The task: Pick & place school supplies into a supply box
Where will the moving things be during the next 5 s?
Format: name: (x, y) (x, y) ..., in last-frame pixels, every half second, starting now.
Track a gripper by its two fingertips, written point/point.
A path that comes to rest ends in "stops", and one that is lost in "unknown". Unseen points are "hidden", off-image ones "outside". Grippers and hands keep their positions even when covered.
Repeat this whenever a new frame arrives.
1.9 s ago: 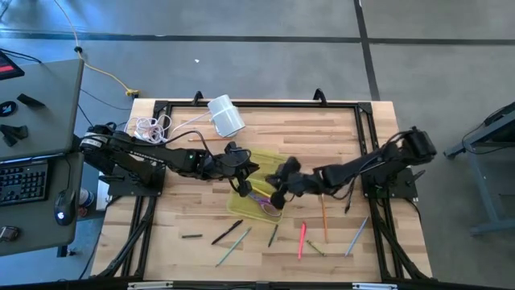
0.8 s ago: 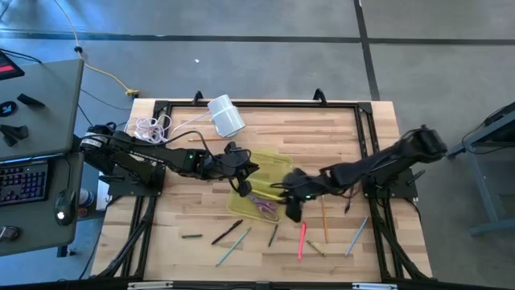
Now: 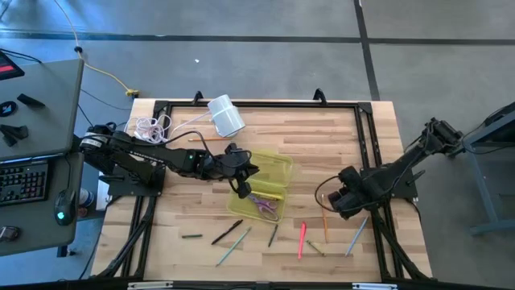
robot's right gripper: (346, 190)/(351, 188) (348, 201)/(353, 199) (345, 200)/(348, 199) (295, 198)/(295, 197) (267, 209)/(268, 207) (285, 208)/(286, 203) (332, 210)/(335, 205) (325, 214)/(327, 210) (321, 206)/(324, 203) (317, 202)/(317, 202) (292, 195)/(292, 195)

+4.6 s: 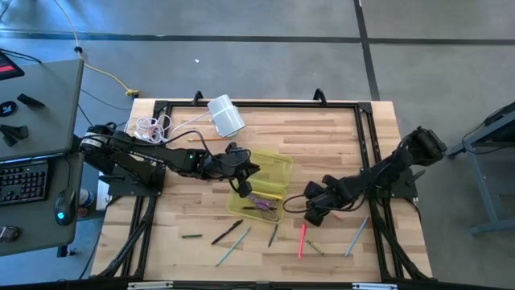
robot's left gripper: (259, 167)/(260, 170) (260, 167)/(261, 170) (237, 159)/(237, 160) (213, 150)/(215, 152) (194, 152)/(196, 153) (202, 172)/(203, 173) (202, 175)/(204, 177) (202, 172)/(207, 179) (205, 171)/(208, 177) (209, 173)/(212, 179) (209, 173)/(213, 179)
robot's right gripper: (312, 202)/(312, 201) (284, 193)/(284, 193) (254, 193)/(254, 192) (247, 200)/(247, 198) (258, 192)/(258, 185) (272, 184)/(273, 177) (274, 190)/(274, 184) stops

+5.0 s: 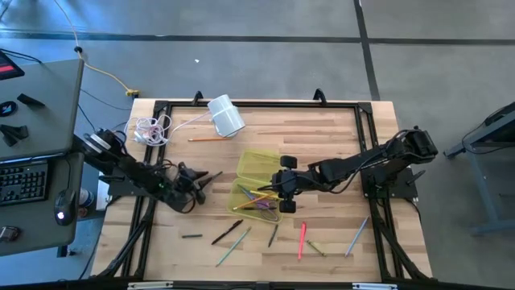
dark grey crayon: (214, 176) (214, 176) (215, 176) (218, 178) (221, 179) (221, 180) (216, 176) (235, 193) hidden hidden hidden
robot's left gripper: (209, 173)/(213, 179) (219, 171)/(224, 176) (214, 173)/(219, 178) (215, 176)/(217, 179) (222, 182)/(224, 185) (223, 183)/(224, 184) (219, 177)/(220, 179) (238, 193)/(238, 195) (262, 197)/(262, 200) stops
robot's right gripper: (270, 189)/(271, 182) (270, 189)/(271, 182) (271, 189)/(271, 182) (271, 189)/(271, 182) (271, 189)/(271, 182) (271, 189)/(271, 183) (271, 189)/(271, 183) (271, 189)/(271, 183) (304, 209)/(305, 203) (340, 222)/(338, 216) (358, 249)/(353, 244)

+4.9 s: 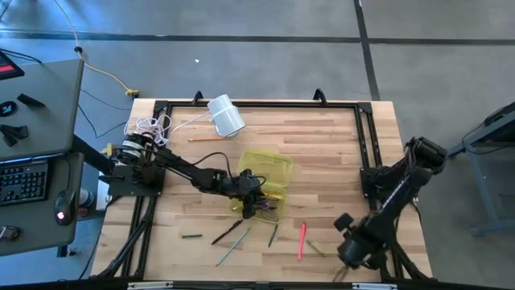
light blue pencil: hidden hidden (326, 227) hidden hidden hidden hidden hidden (259, 197) stops
robot's left gripper: (265, 196)/(266, 200) (266, 195)/(267, 199) (272, 195)/(272, 199) (248, 163)/(249, 168) (222, 138)/(224, 143) (218, 138)/(221, 142) (218, 137)/(221, 142) (218, 138)/(221, 142) (220, 138)/(223, 142) stops
robot's right gripper: (358, 247)/(353, 241) (351, 247)/(349, 244) (332, 243)/(331, 243) (292, 206)/(292, 206) (254, 191)/(254, 191) (258, 184)/(258, 182) (261, 192)/(261, 186) (307, 231)/(303, 227) (317, 249)/(316, 243) (314, 249)/(313, 243) (314, 244)/(313, 239)

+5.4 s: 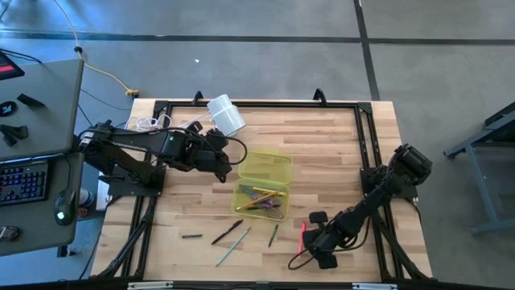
pink pen: (302, 240) (294, 227) stops
dark green crayon: (192, 236) (192, 236) (192, 236) (192, 236) (192, 236) (192, 236) (192, 236) (195, 235) (202, 230) (216, 217) (223, 217)
robot's left gripper: (220, 141)/(223, 145) (220, 140)/(223, 145) (220, 141)/(223, 145) (212, 166)/(215, 170) (199, 213)/(200, 218) (194, 227)/(195, 231) (197, 234)/(197, 238) (198, 234)/(199, 237) (206, 227)/(207, 230) (219, 216)/(220, 218) (231, 218)/(231, 219)
robot's right gripper: (313, 238)/(313, 237) (279, 198)/(279, 197) (269, 194)/(268, 191) (265, 189)/(264, 183) (265, 189)/(264, 183) (265, 189)/(264, 183) (264, 189)/(264, 183) (263, 189)/(263, 182) (261, 189)/(261, 182) (260, 194)/(260, 187) (262, 201)/(261, 194)

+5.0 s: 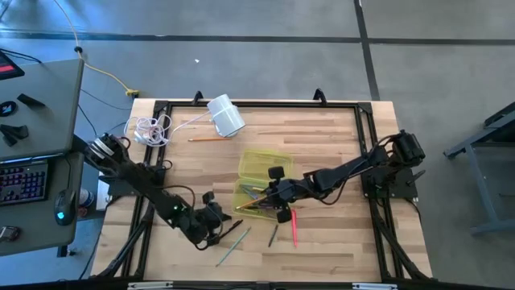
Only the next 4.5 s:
robot's left gripper: (231, 218)/(231, 219) (224, 213)/(224, 218) (228, 210)/(229, 219) (226, 207)/(226, 215) (228, 205)/(229, 213) (229, 208)/(229, 209) (229, 210)/(229, 211) (234, 220)/(234, 222) (253, 197)/(254, 201) (266, 188)/(266, 189)
robot's right gripper: (262, 201)/(261, 194) (262, 201)/(261, 194) (261, 201)/(260, 195) (261, 201)/(260, 195) (261, 201)/(260, 195) (261, 201)/(260, 195) (261, 201)/(260, 195) (261, 201)/(260, 194) (276, 208)/(275, 202) (300, 234)/(295, 229)

